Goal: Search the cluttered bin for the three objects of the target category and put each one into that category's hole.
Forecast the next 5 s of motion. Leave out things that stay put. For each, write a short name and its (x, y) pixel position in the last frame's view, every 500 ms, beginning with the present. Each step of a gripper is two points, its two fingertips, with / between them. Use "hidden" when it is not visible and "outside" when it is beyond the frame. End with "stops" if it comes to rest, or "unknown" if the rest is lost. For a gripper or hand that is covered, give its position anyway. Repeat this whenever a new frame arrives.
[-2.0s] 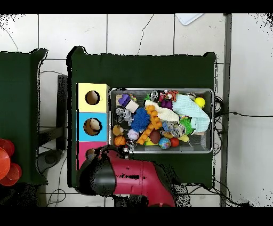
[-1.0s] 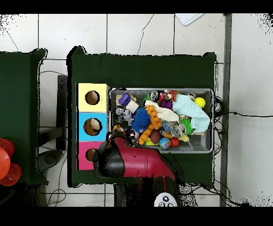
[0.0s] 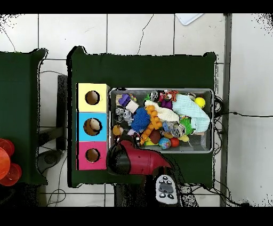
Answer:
small tan plush animal: (118, 130) (118, 130) (118, 130) (118, 130) (118, 130) (118, 130) (119, 131) (120, 132) (119, 134) (116, 138) (111, 140)
gripper: (128, 133)/(136, 132) (127, 133)/(135, 133) (125, 131)/(133, 131) (122, 129)/(130, 128) (120, 126)/(128, 126) (116, 127)/(124, 127) (116, 127)/(123, 127) (118, 130)/(118, 130) (117, 132)/(117, 132) (117, 136)/(117, 136) (111, 135)/(111, 135)

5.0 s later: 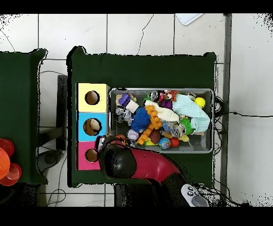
gripper: (107, 136)/(107, 136) (91, 144)/(91, 144) (87, 152)/(87, 152) (81, 159)/(82, 159) (79, 161)/(88, 161) (84, 160)/(93, 160) (95, 154)/(95, 154) (96, 153)/(96, 153) (98, 152)/(98, 152) (104, 142)/(104, 142) (112, 123)/(112, 123)

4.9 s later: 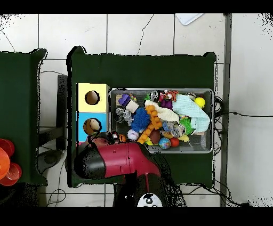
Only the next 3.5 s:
gripper: (110, 130)/(110, 130) (115, 116)/(115, 116) (130, 110)/(130, 110) (146, 110)/(146, 110) (156, 111)/(156, 111) (160, 109)/(160, 109) (164, 104)/(164, 104) (169, 99)/(169, 99)

